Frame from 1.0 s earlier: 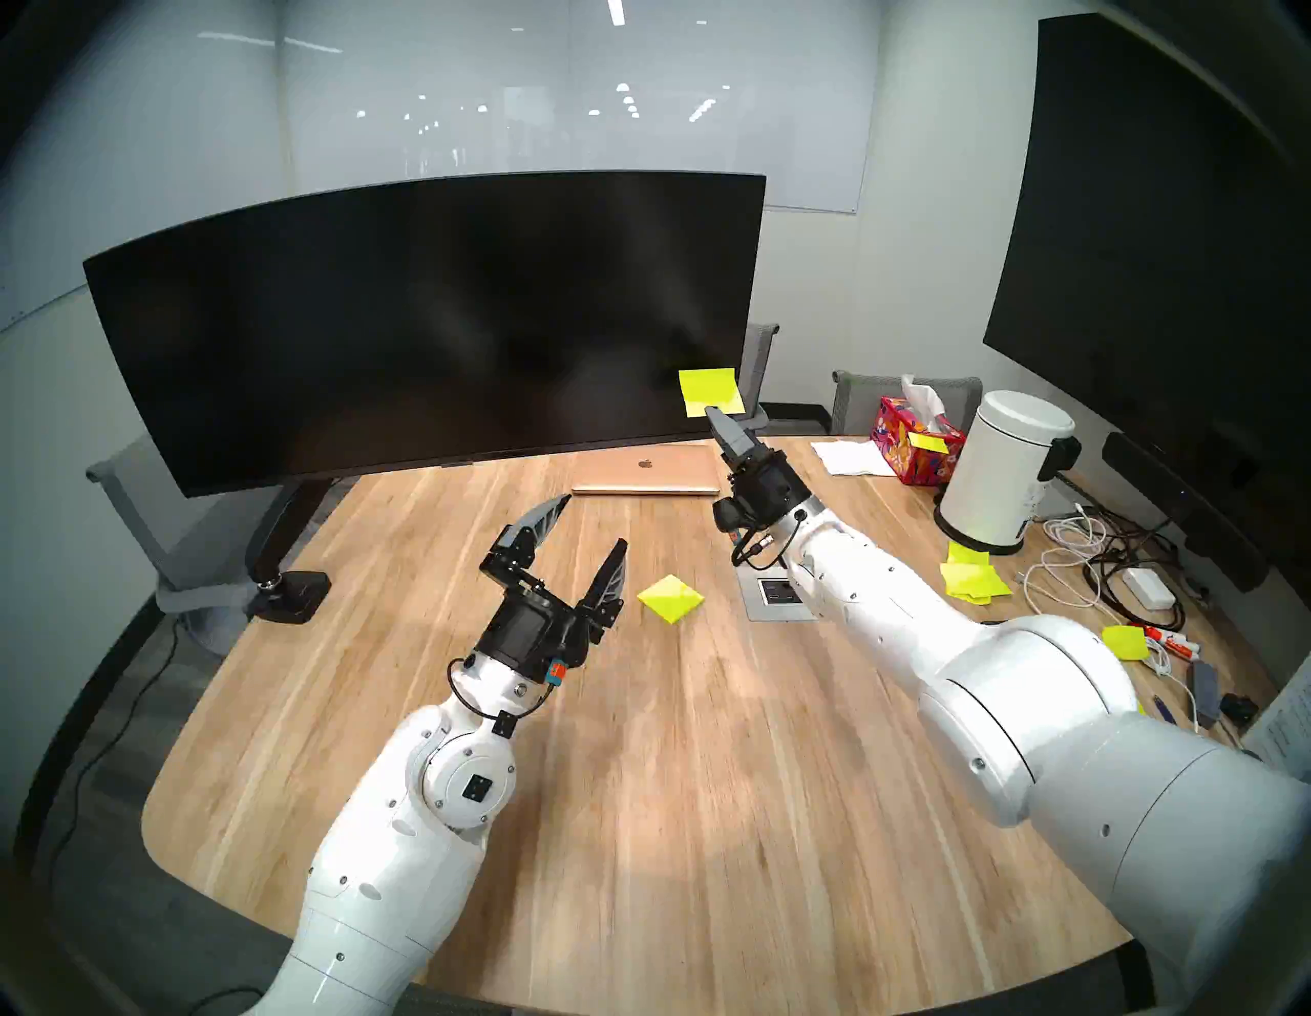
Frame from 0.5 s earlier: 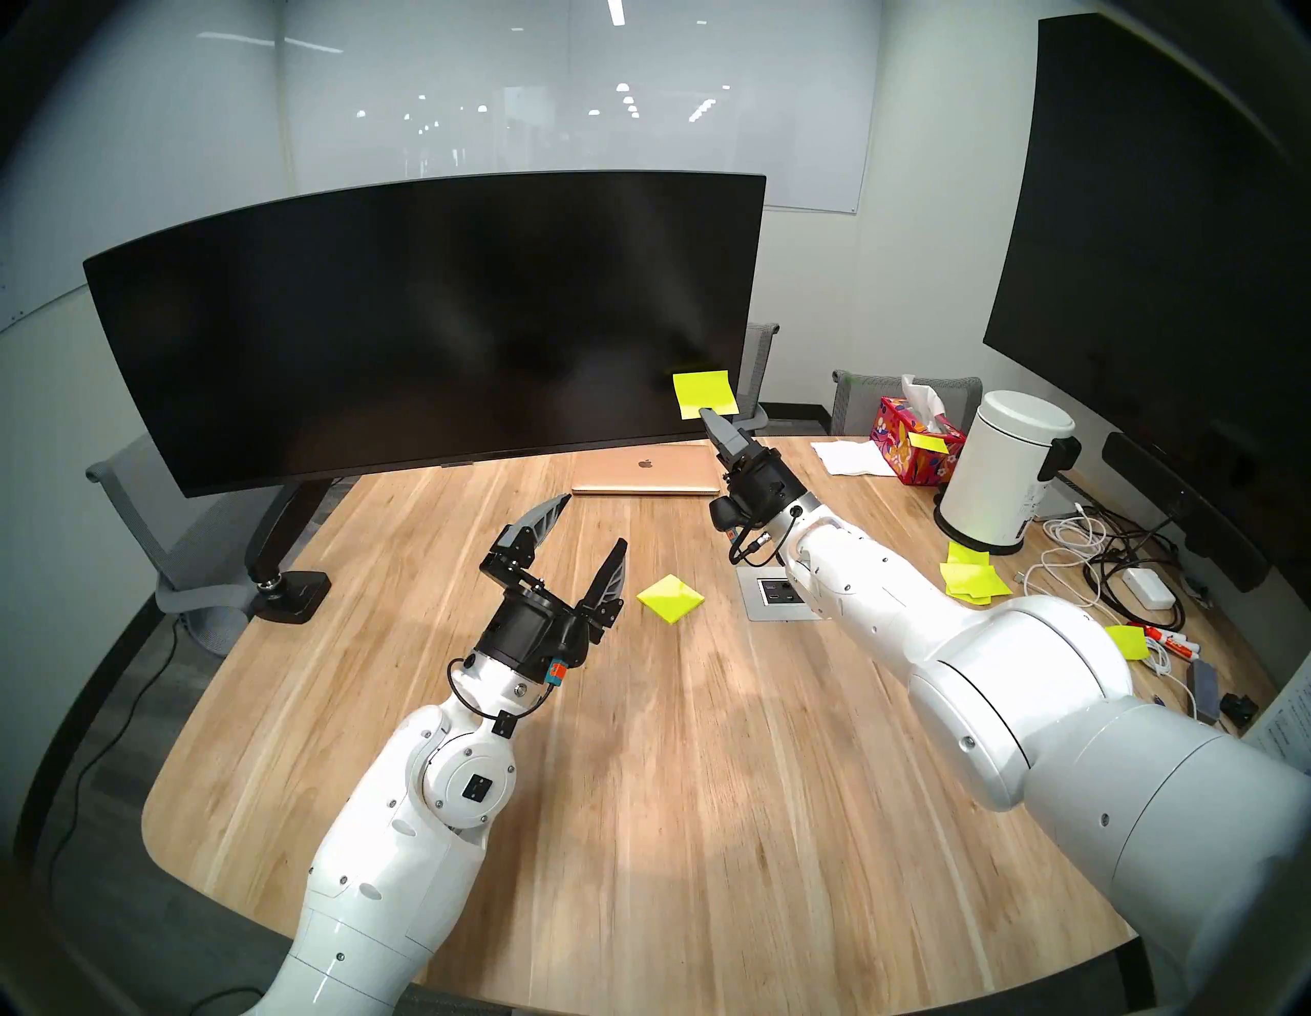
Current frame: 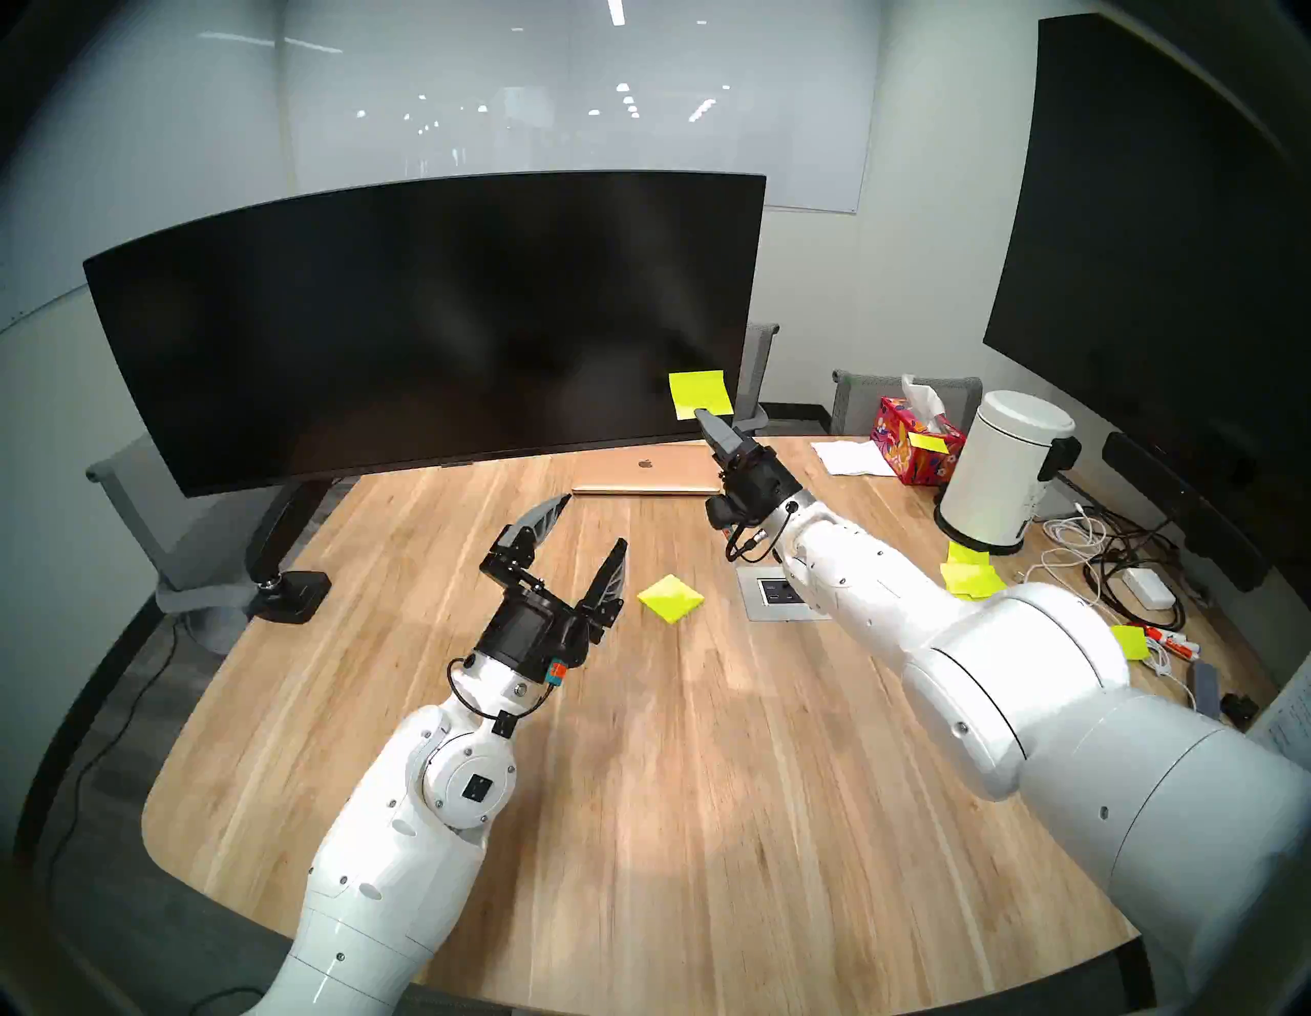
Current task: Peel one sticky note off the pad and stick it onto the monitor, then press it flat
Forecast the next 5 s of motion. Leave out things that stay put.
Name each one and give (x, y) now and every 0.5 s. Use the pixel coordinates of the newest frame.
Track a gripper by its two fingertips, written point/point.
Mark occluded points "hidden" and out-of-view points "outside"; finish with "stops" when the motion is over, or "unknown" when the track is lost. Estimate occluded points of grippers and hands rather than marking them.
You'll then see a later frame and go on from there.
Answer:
robot's right gripper: (697, 407)/(697, 408) (697, 407)/(698, 408) (694, 409)/(694, 410) (693, 405)/(693, 406) (697, 402)/(697, 403) (699, 399)/(699, 400) (699, 390)/(699, 391) (699, 388)/(699, 389) (692, 377)/(693, 405) (696, 390)/(695, 417) (701, 415)/(698, 439)

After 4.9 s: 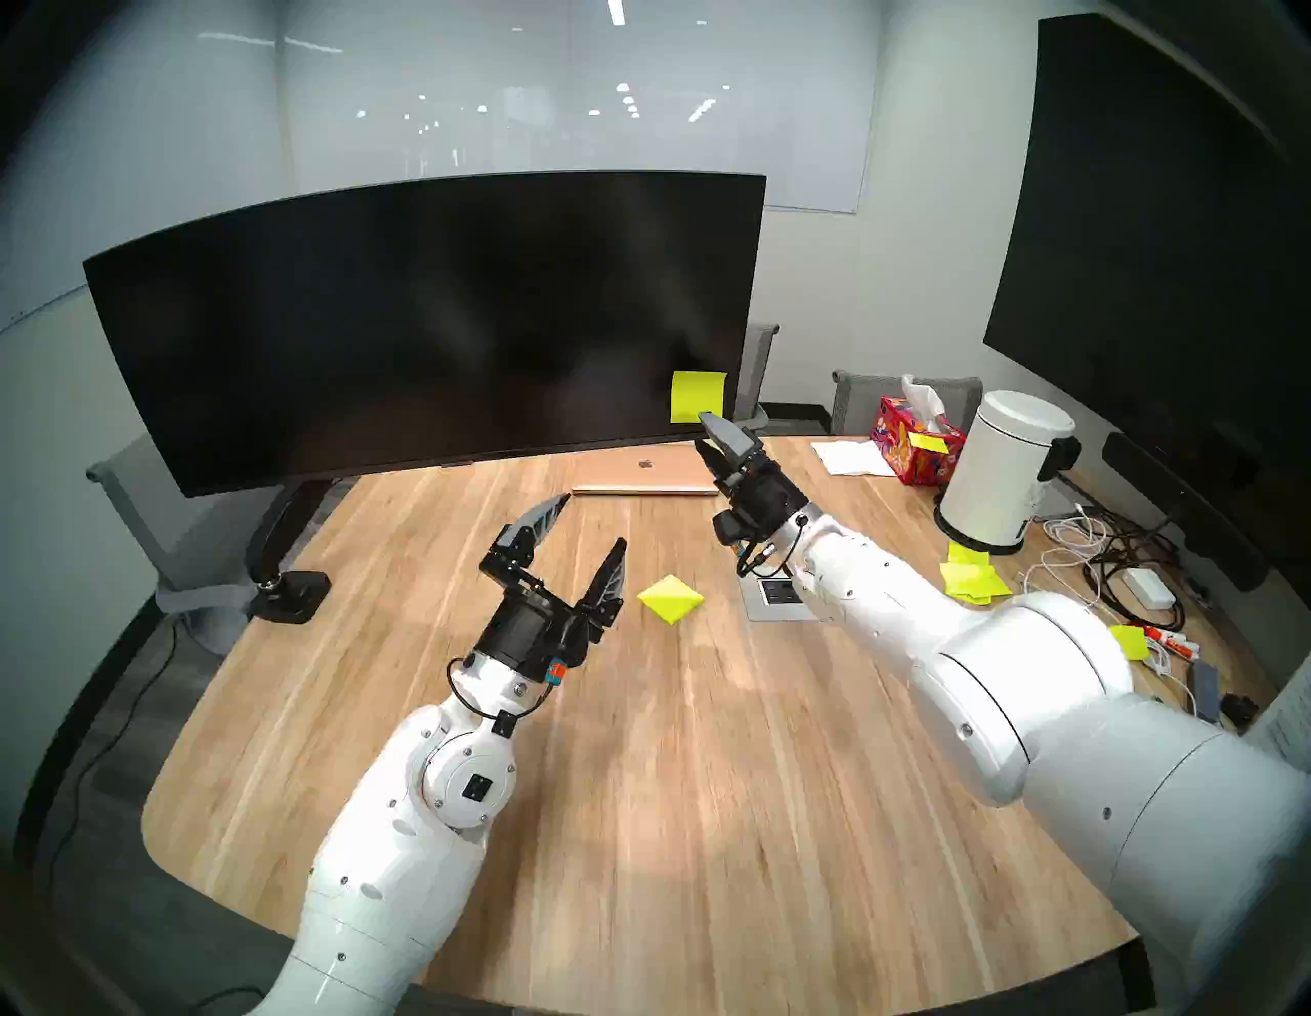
robot's right gripper: (701, 410)/(698, 435) (702, 441)/(696, 463) (700, 465)/(691, 485) (697, 469)/(687, 489) (701, 498)/(689, 517) (710, 519)/(693, 534) (707, 526)/(691, 542) (702, 518)/(690, 539) (705, 512)/(698, 539) stops

